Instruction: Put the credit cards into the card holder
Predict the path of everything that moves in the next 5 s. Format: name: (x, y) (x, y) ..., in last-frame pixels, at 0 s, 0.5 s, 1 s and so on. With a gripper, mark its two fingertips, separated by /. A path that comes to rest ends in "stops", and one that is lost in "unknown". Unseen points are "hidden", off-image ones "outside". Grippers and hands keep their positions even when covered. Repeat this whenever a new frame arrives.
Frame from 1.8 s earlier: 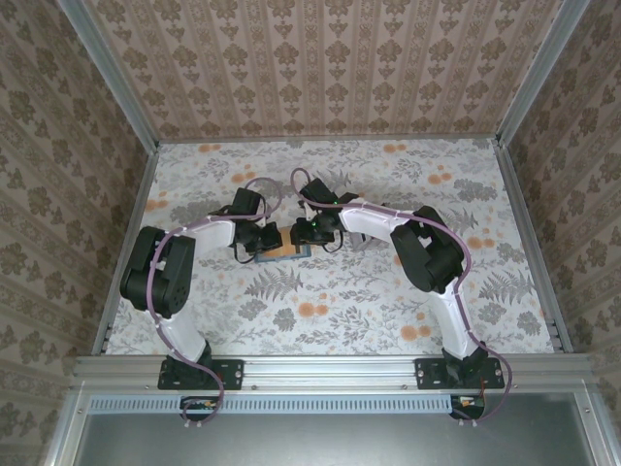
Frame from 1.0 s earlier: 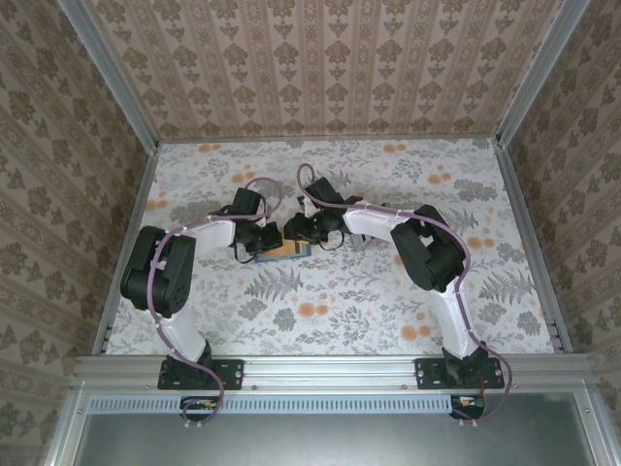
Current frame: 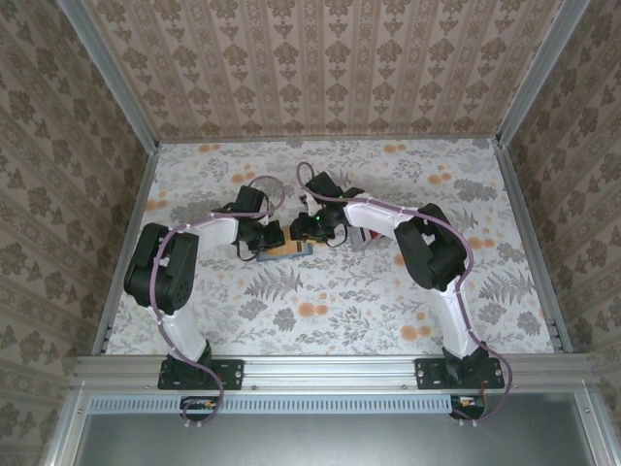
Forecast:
gold credit card: (284, 242) (284, 241) (280, 242) (278, 243) (274, 243) (269, 243) stops
robot's left gripper: (280, 244)/(282, 244) (280, 244)/(282, 244) (281, 244)/(283, 244) (280, 244)/(282, 243) (278, 244)/(283, 242) (271, 245)/(279, 242) (267, 241)/(274, 238) (262, 243)/(269, 240) (257, 240)/(264, 237) (254, 236)/(262, 233) (270, 238)/(277, 235)
robot's right gripper: (293, 239)/(304, 240) (298, 242)/(308, 243) (290, 239)/(300, 240) (286, 233)/(296, 237) (280, 229)/(290, 233) (277, 229)/(286, 233) (279, 231)/(287, 235) (281, 235)/(291, 238) (285, 238)/(296, 240) (286, 236)/(297, 238) (308, 222)/(320, 224)

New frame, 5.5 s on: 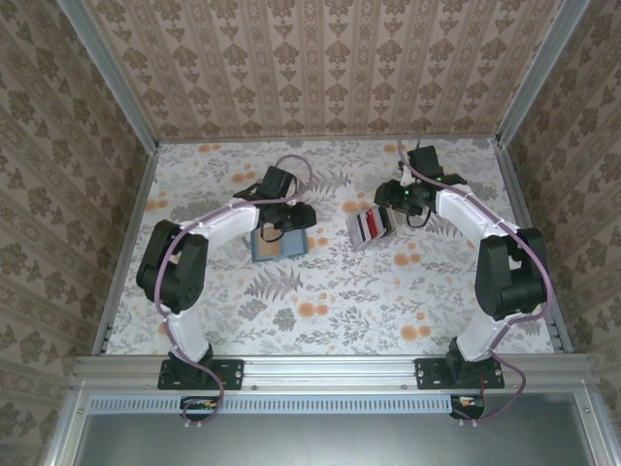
gold credit card: hidden hidden hidden hidden hidden (386, 223) (389, 220) (389, 207) (366, 210) (328, 224) (289, 239)
robot's left gripper: (303, 223)/(312, 222) (339, 221)/(350, 220) (345, 226)/(356, 225) (345, 227)/(356, 226) (346, 227)/(356, 226) (346, 227)/(356, 226) (346, 227)/(356, 226) (344, 225)/(355, 224) (297, 216)/(309, 214) (252, 250)/(262, 246) (250, 254)/(256, 252)
robot's right gripper: (377, 200)/(392, 205) (386, 209)/(401, 214) (374, 211)/(388, 216) (371, 214)/(385, 218) (372, 215)/(386, 218) (377, 215)/(386, 218) (384, 214)/(387, 215) (395, 203)/(395, 203) (339, 206)/(339, 206) (296, 243)/(296, 243) (290, 236)/(290, 236)

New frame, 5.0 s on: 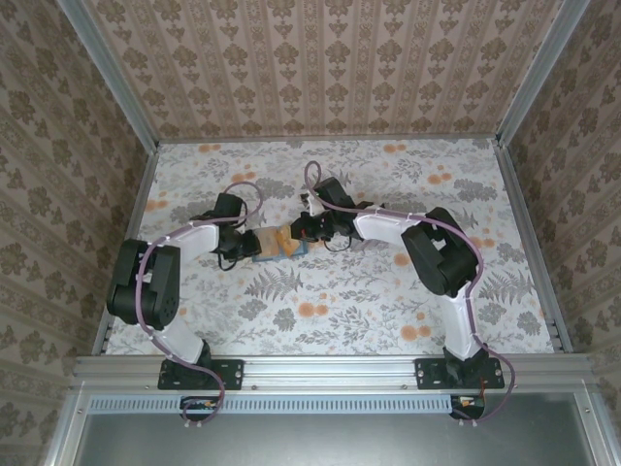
gold credit card: (289, 239) (289, 239) (290, 240) (291, 239) (289, 238) (287, 236) (283, 234) (278, 237) stops
robot's right gripper: (290, 236)/(290, 236) (290, 237)/(290, 237) (294, 238)/(294, 238) (296, 237)/(296, 237) (294, 237)/(294, 237) (288, 233)/(288, 233) (284, 232)/(284, 232) (278, 236)/(278, 236) stops

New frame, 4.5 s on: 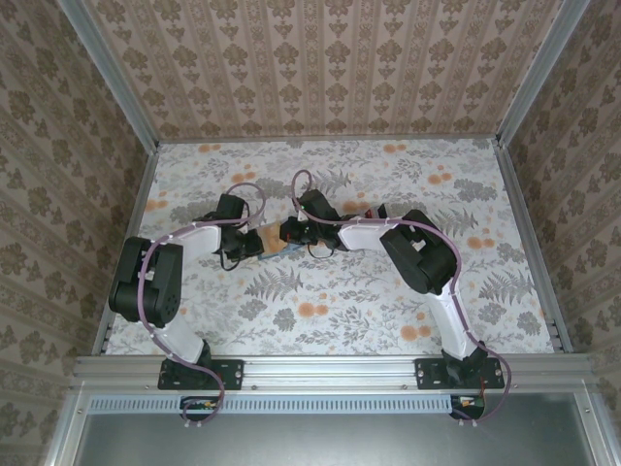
gold credit card: (278, 236) (277, 236) (273, 238) (274, 240) (274, 240) (279, 242) (285, 244) (293, 243) stops
robot's left gripper: (255, 253)/(259, 251) (255, 253)/(259, 251) (255, 253)/(259, 251) (255, 252)/(259, 251) (251, 218)/(259, 216) (257, 226)/(262, 225) (263, 255)/(268, 254) (298, 261)/(303, 260) (302, 241)/(310, 240) (312, 215)/(323, 214) (340, 218)/(351, 218)
robot's right gripper: (282, 234)/(282, 234) (279, 234)/(279, 234) (272, 238)/(278, 238) (279, 239)/(293, 238) (295, 247)/(305, 246) (299, 257)/(308, 257) (297, 231)/(306, 232) (288, 226)/(296, 226) (304, 211)/(315, 212) (372, 195)/(386, 198) (385, 205)/(398, 211)

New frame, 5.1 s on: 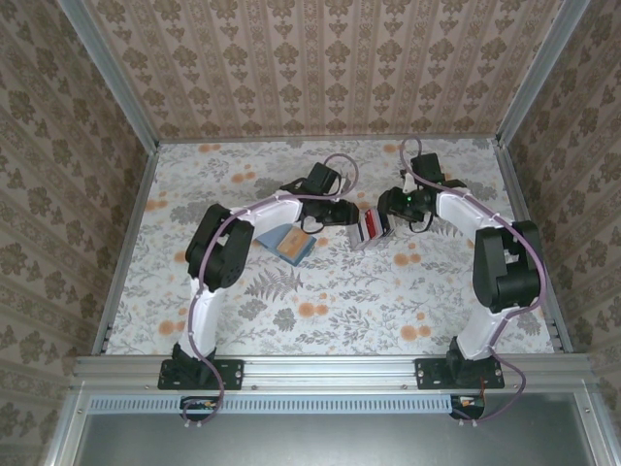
gold card with black stripe: hidden hidden hidden hidden (381, 224) (382, 222) (385, 220) (388, 215) (390, 202) (350, 207) (305, 233)
robot's left gripper: (345, 220)/(355, 220) (346, 224)/(357, 223) (346, 225)/(357, 224) (346, 225)/(357, 224) (346, 225)/(357, 224) (346, 225)/(357, 224) (346, 225)/(357, 224) (346, 225)/(357, 224) (336, 217)/(347, 216) (275, 199)/(287, 196) (270, 219)/(281, 216)
robot's right gripper: (381, 208)/(395, 213) (372, 212)/(385, 217) (369, 216)/(383, 219) (371, 217)/(385, 219) (373, 217)/(384, 219) (376, 216)/(384, 217) (380, 216)/(384, 216) (387, 212)/(387, 212) (392, 202)/(393, 202) (353, 200)/(354, 200) (301, 246)/(301, 246)

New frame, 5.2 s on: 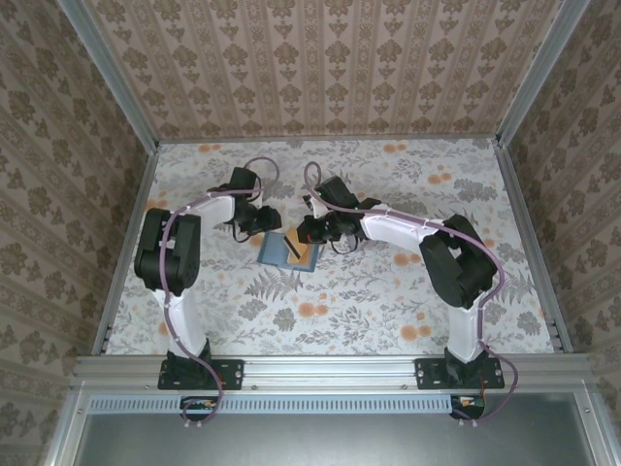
gold card with black stripe: (298, 243) (301, 249) (297, 251) (296, 248) (293, 248) (289, 251) (287, 251) stops
robot's left gripper: (266, 230)/(277, 227) (258, 245)/(270, 241) (260, 257)/(266, 255) stops
robot's right gripper: (298, 239)/(298, 239) (305, 248)/(305, 248) (301, 250)/(301, 250) (298, 247)/(298, 247) (293, 248)/(293, 248) (288, 252)/(289, 252) (289, 251)/(289, 251) (284, 253)/(284, 253) (282, 254)/(292, 255) (291, 252)/(295, 252) (287, 253)/(290, 253)

